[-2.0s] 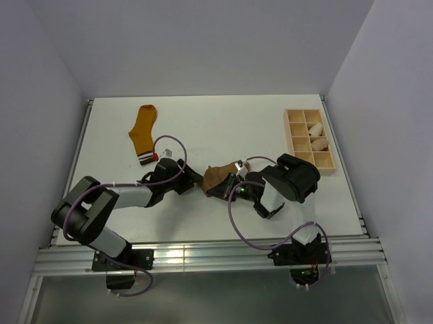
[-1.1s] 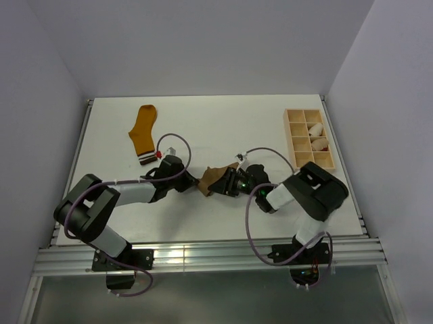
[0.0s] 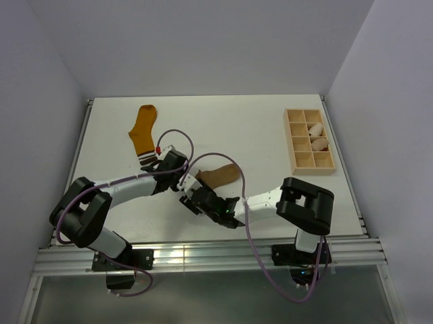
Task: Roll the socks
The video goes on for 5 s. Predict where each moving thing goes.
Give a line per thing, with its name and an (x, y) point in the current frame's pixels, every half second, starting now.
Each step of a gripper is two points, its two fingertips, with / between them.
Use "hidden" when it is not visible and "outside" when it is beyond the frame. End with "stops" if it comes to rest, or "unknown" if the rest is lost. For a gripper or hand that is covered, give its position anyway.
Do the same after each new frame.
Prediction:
robot's left gripper: (190, 184)/(190, 184) (189, 183)/(189, 183) (187, 182)/(188, 181) (180, 184)/(193, 176) (174, 182)/(186, 172) (183, 184)/(193, 175) (190, 188)/(199, 181) (195, 183)/(196, 183) stops
robot's right gripper: (190, 199)/(199, 189) (191, 194)/(195, 190) (192, 192)/(193, 191) (190, 191)/(192, 189) (195, 189)/(197, 189) (201, 190)/(202, 190) (202, 190)/(202, 190) (201, 189)/(201, 190) (197, 184)/(206, 180) (194, 197)/(204, 188) (195, 196)/(202, 188)

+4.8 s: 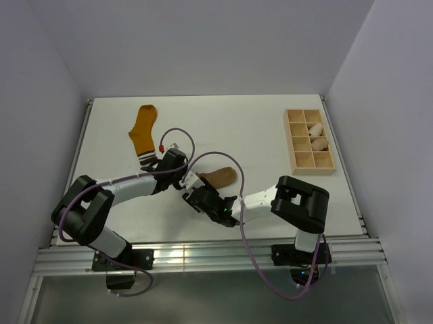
robot's left gripper: (195, 182)/(195, 182) (194, 182)/(196, 181) (184, 187)/(196, 177) (189, 183)/(200, 173) (192, 183)/(203, 174) (194, 180)/(204, 172) (194, 179)/(204, 170) (195, 178)/(199, 175) stops
robot's right gripper: (194, 197)/(203, 188) (199, 191)/(199, 191) (202, 189)/(202, 189) (204, 187)/(205, 186) (204, 186)/(205, 186) (203, 186)/(204, 186) (202, 186)/(203, 186) (202, 186)/(203, 186) (203, 184)/(208, 184) (201, 190)/(212, 182) (196, 192)/(206, 182)

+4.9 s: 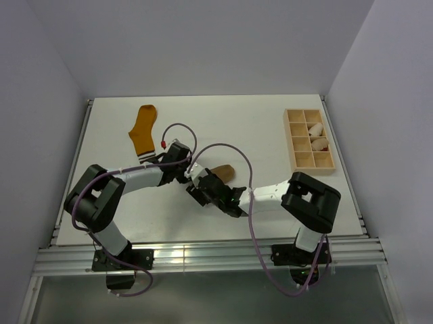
robot's left gripper: (196, 177)/(198, 176) (196, 177)/(198, 176) (189, 183)/(200, 175) (184, 184)/(195, 173) (189, 182)/(199, 172) (195, 178)/(204, 170) (198, 177)/(202, 173) (199, 176)/(201, 174) (195, 176)/(197, 175) stops
robot's right gripper: (196, 192)/(206, 181) (200, 187)/(203, 184) (201, 187)/(203, 185) (203, 185)/(205, 184) (206, 186)/(207, 186) (207, 187)/(208, 187) (206, 187)/(207, 187) (207, 186)/(211, 186) (200, 188)/(212, 181) (196, 192)/(207, 183) (202, 188)/(203, 188)

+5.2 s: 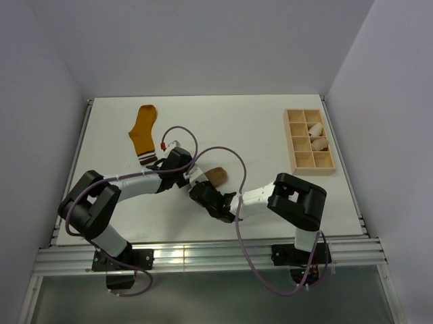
brown sock: (212, 178) (208, 176) (206, 175) (205, 176) (205, 177) (202, 176) hidden (204, 175) (202, 174) (200, 175) (199, 176)
robot's left gripper: (191, 180)/(201, 174) (185, 180)/(196, 170) (189, 179)/(199, 170) (190, 177)/(198, 170) (194, 174)/(195, 173) (192, 173)/(194, 172) (192, 174)/(194, 173) (192, 173)/(194, 172) (184, 180)/(198, 171) (182, 179)/(194, 170) (188, 177)/(194, 172)
robot's right gripper: (203, 187)/(203, 187) (202, 183)/(203, 183) (203, 183)/(204, 182) (202, 185)/(203, 185) (203, 184)/(205, 184) (199, 189)/(211, 182) (193, 188)/(204, 178) (198, 184)/(199, 183) stops

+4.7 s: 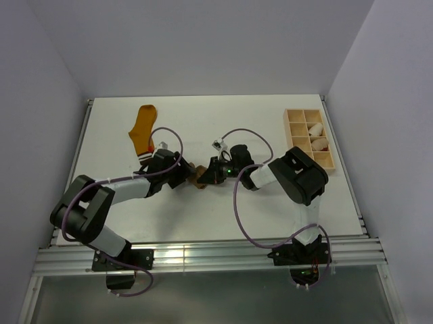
robot's right gripper: (199, 181)/(199, 181) (199, 181)/(200, 181) (199, 187)/(209, 181) (194, 188)/(203, 177) (193, 189)/(199, 181) (196, 184)/(196, 184) (198, 179)/(198, 179) (200, 177)/(200, 177) stops

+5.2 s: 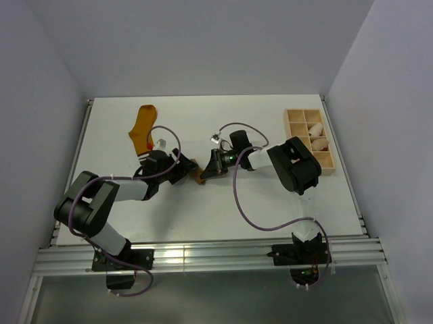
robot's left gripper: (186, 173)/(197, 165) (186, 173)/(196, 165) (190, 170)/(193, 168) (190, 169)/(193, 166) (189, 169)/(193, 167) (189, 169)/(193, 167) (189, 169)/(193, 167) (190, 170)/(194, 168) (177, 168)/(192, 160) (143, 147)/(157, 134) (116, 151)/(134, 138)
robot's right gripper: (201, 178)/(201, 178) (201, 179)/(201, 179) (201, 179)/(201, 179) (204, 177)/(210, 175) (198, 181)/(209, 170) (193, 186)/(204, 172) (191, 184)/(201, 171) (195, 178)/(197, 175) (193, 182)/(196, 179) (193, 191)/(196, 188) (219, 170)/(223, 167)

